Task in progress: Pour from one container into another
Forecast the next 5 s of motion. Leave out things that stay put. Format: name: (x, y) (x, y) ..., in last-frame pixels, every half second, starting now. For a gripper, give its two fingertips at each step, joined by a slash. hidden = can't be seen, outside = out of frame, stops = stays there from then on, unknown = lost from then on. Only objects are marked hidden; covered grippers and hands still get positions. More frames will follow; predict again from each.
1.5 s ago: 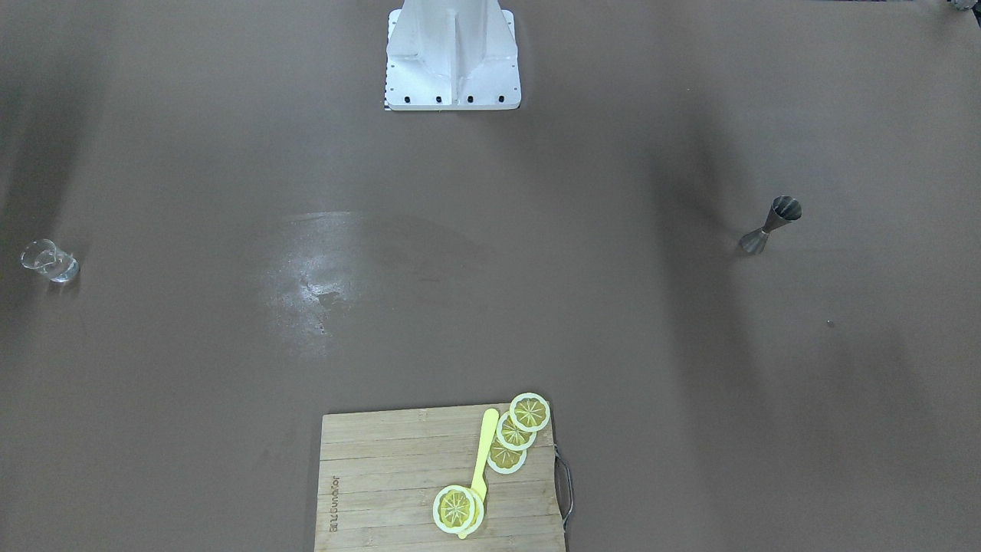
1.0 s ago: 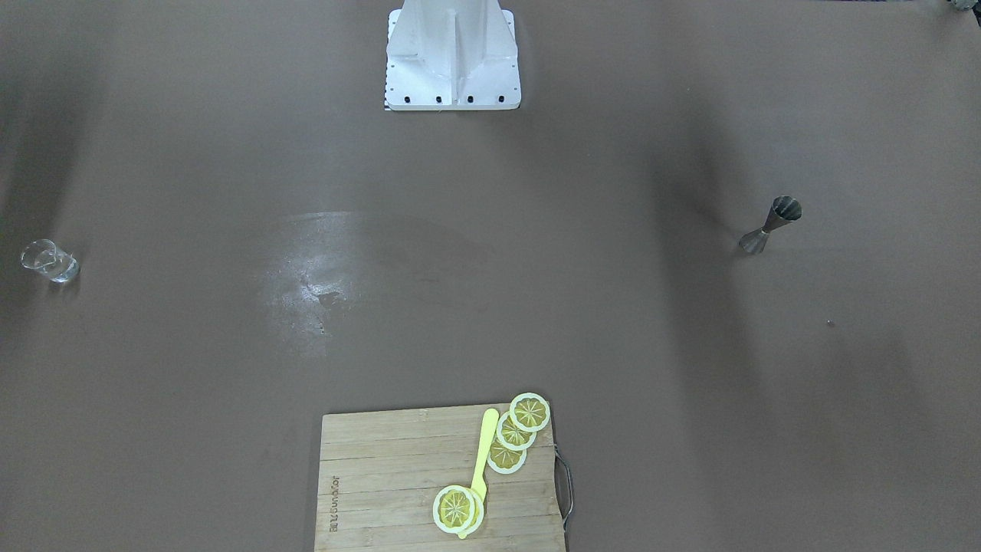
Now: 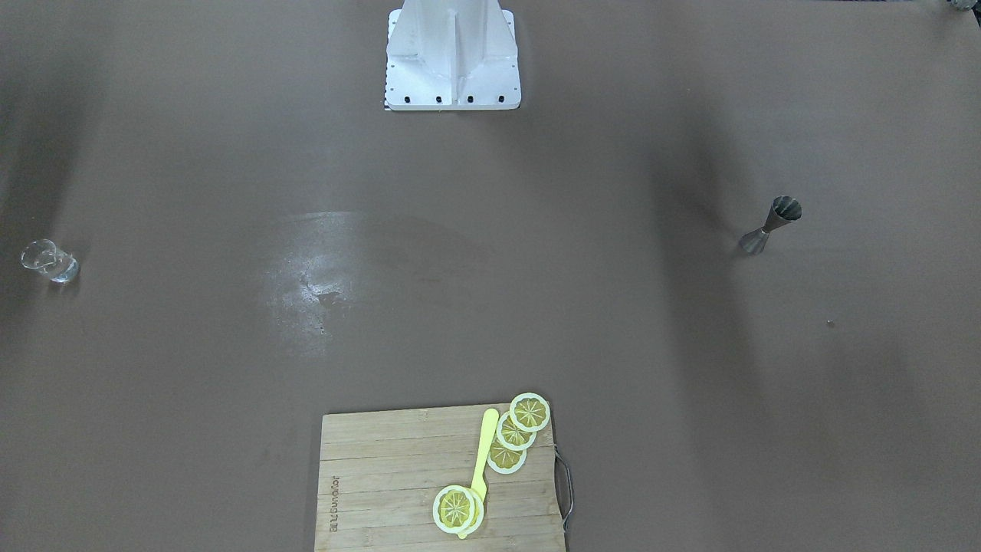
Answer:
robot's left gripper: outside outside outside outside outside outside/(915, 219) (917, 203)/(850, 204) (900, 193)/(834, 194) (877, 194)/(814, 195) (857, 197)/(800, 198) (838, 206)/(784, 207)

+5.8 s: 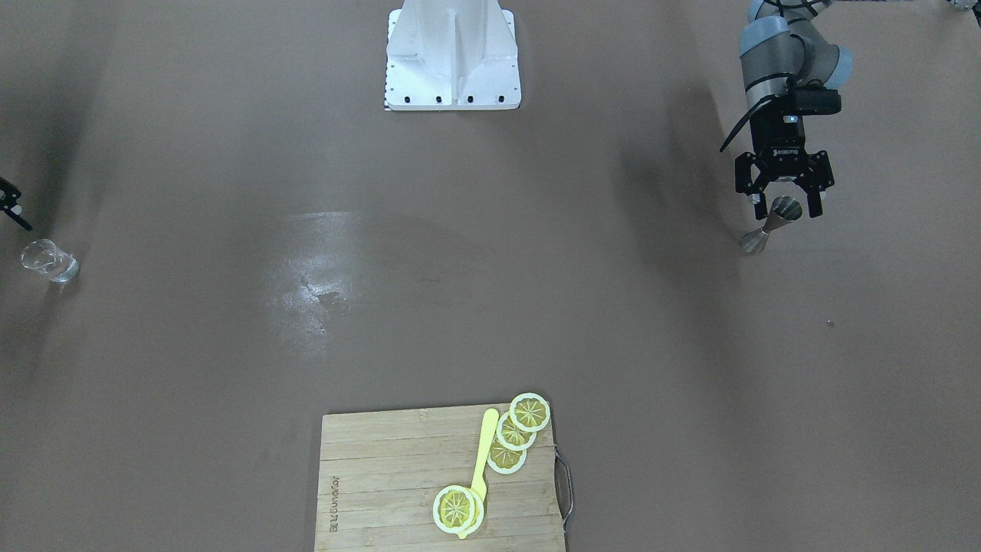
metal double-cone jigger: (769, 225) (769, 225) (770, 225) (772, 225) (774, 224) (770, 217) (765, 209) (754, 201) (705, 194) (649, 199) (591, 209)
robot's left gripper: (814, 221)/(763, 223) (807, 232)/(757, 235) (800, 238)/(752, 241) (800, 239)/(752, 243) (790, 246)/(765, 248) (783, 248)/(772, 249) (779, 244)/(769, 244) (759, 230)/(748, 230) (692, 221)/(682, 219) (648, 222)/(636, 218) (604, 233)/(592, 228)
robot's right gripper: (26, 229)/outside (34, 233)/outside (42, 228)/outside (48, 232)/outside (60, 231)/(9, 269) (76, 240)/(27, 279) (70, 237)/(23, 277) (67, 229)/(21, 270) (68, 236)/(22, 276) (66, 243)/(24, 279) (65, 251)/(36, 275)

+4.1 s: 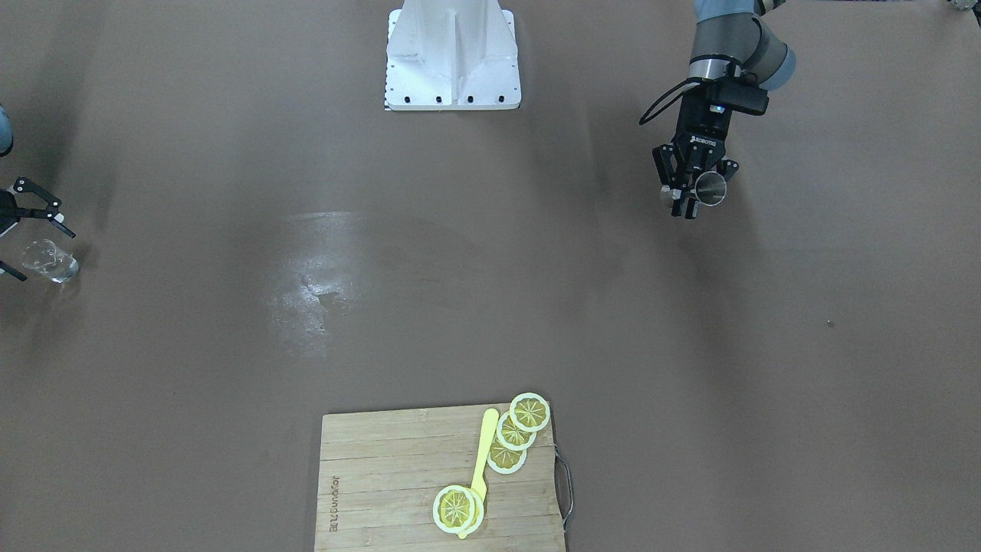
metal double-cone jigger: (693, 192) (635, 202) (576, 212) (522, 224) (470, 239) (421, 253) (407, 250) (394, 248) (382, 244) (372, 239) (362, 234)
small clear glass cup: (51, 262) (52, 262) (53, 262) (70, 263) (101, 264) (132, 265) (165, 265) (199, 264) (228, 252) (255, 231) (280, 212)
robot's left gripper: (677, 221)/(666, 218) (641, 225)/(630, 221) (586, 236)/(574, 231) (512, 265)/(503, 258) (464, 282)/(459, 272) (421, 280)/(417, 270) (399, 284)/(396, 274) (380, 276)/(378, 265) (376, 273)/(374, 263) (369, 269)/(367, 260) (352, 260)/(350, 251)
robot's right gripper: (68, 238)/(21, 277) (67, 243)/(25, 279) (64, 251)/(37, 274) (64, 247)/(37, 271) (94, 234)/(72, 260) (150, 254)/(131, 283) (191, 262)/(173, 292) (228, 257)/(209, 288) (266, 225)/(249, 256) (283, 213)/(269, 245) (293, 208)/(280, 241)

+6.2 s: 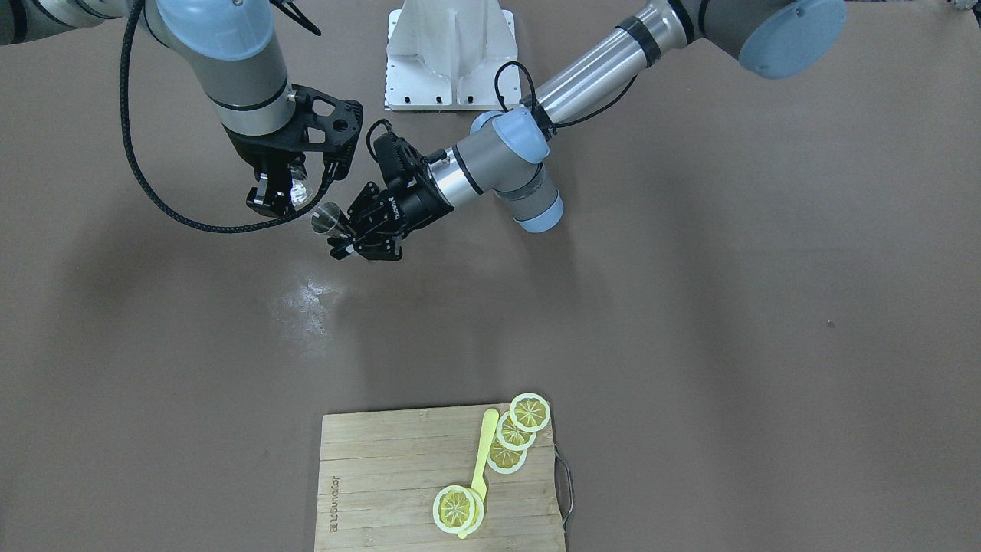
metal double-cone jigger: (340, 228) (337, 224) (334, 221) (333, 220) (333, 219) (334, 218) (334, 218) (341, 216) (350, 215) (420, 209) (491, 203)
small clear glass cup: (297, 195) (297, 199) (295, 202) (287, 202) (282, 202) (280, 202) (279, 201) (268, 212) (256, 224) (200, 239) (144, 253)
robot's left gripper: (331, 256)/(329, 247) (328, 254)/(326, 244) (324, 249)/(322, 239) (323, 247)/(322, 237) (323, 246)/(321, 237) (322, 245)/(321, 236) (322, 245)/(321, 235) (322, 245)/(320, 236) (339, 244)/(336, 235) (395, 255)/(391, 246) (468, 253)/(463, 244)
robot's right gripper: (301, 182)/(291, 215) (298, 188)/(288, 220) (300, 195)/(290, 228) (302, 193)/(292, 226) (300, 190)/(290, 223) (297, 186)/(287, 219) (291, 189)/(282, 221) (298, 206)/(289, 238) (263, 219)/(250, 252) (182, 226)/(164, 257) (134, 245)/(115, 273)

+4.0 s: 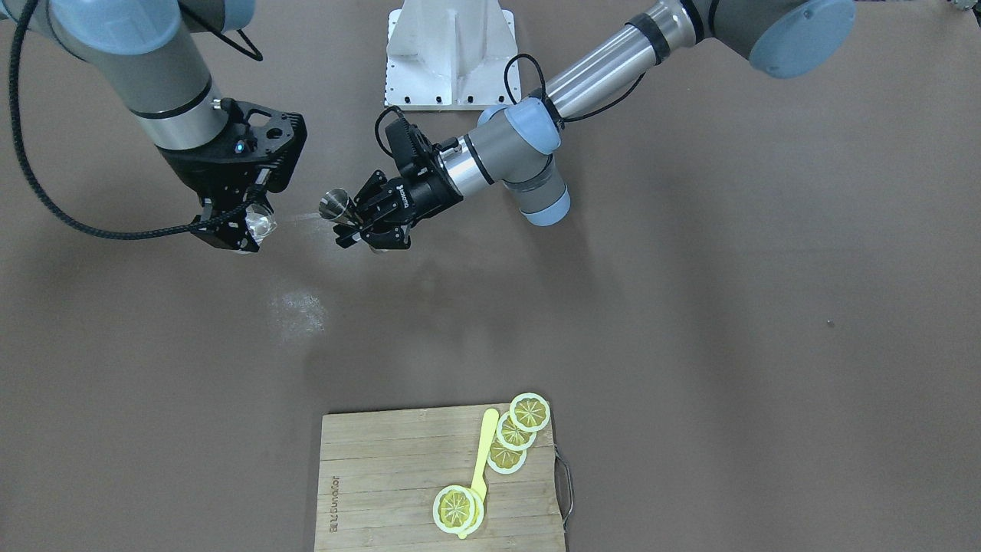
metal double-cone jigger: (348, 215) (418, 209) (489, 204) (560, 198) (635, 193) (711, 188) (754, 189) (766, 195) (778, 201) (785, 204) (786, 204)
small clear glass cup: (258, 224) (202, 238) (146, 253) (103, 263) (97, 262) (90, 261) stops
robot's left gripper: (337, 244)/(335, 235) (393, 255)/(389, 246) (466, 254)/(461, 245) (544, 225)/(536, 216) (637, 203)/(626, 197) (716, 219)/(703, 216) (761, 228)/(748, 226) (776, 235)/(764, 234) (782, 235)/(770, 234) (794, 233)/(782, 233) (792, 233)/(781, 233)
robot's right gripper: (265, 219)/(252, 251) (184, 226)/(167, 257) (134, 244)/(116, 273) (118, 251)/(100, 279) (107, 248)/(89, 274) (104, 247)/(85, 273) (100, 245)/(80, 273) (95, 227)/(60, 274) (53, 215)/(13, 263) outside outside

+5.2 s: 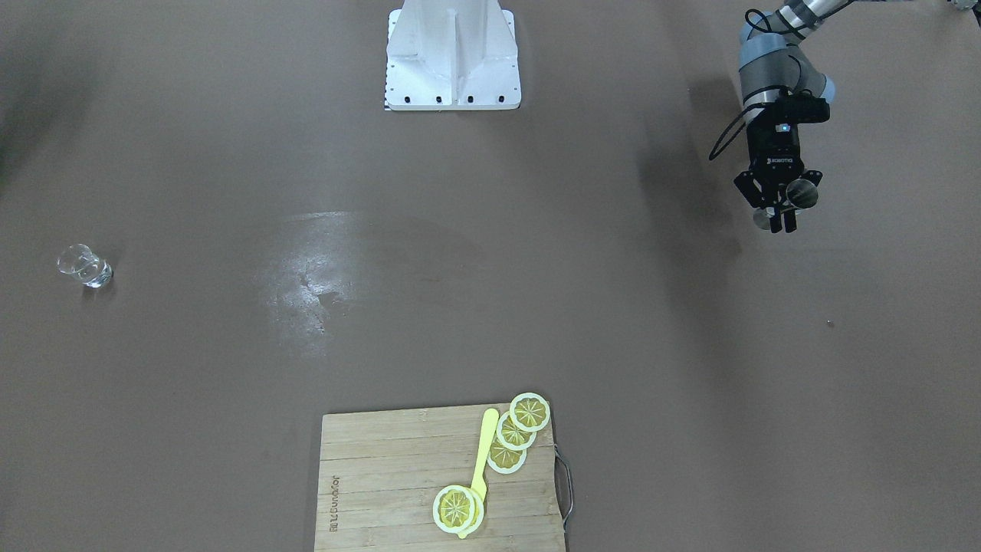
metal double-cone jigger: (786, 204) (780, 208) (776, 211) (774, 213) (771, 217) stops
robot's left gripper: (791, 234)/(780, 234) (784, 239)/(773, 239) (783, 241)/(771, 241) (783, 242)/(770, 242) (784, 242)/(769, 242) (785, 242)/(763, 242) (796, 236)/(750, 237) (800, 231)/(747, 231) (816, 216)/(761, 215) (825, 189)/(767, 185) (796, 188)/(739, 177)

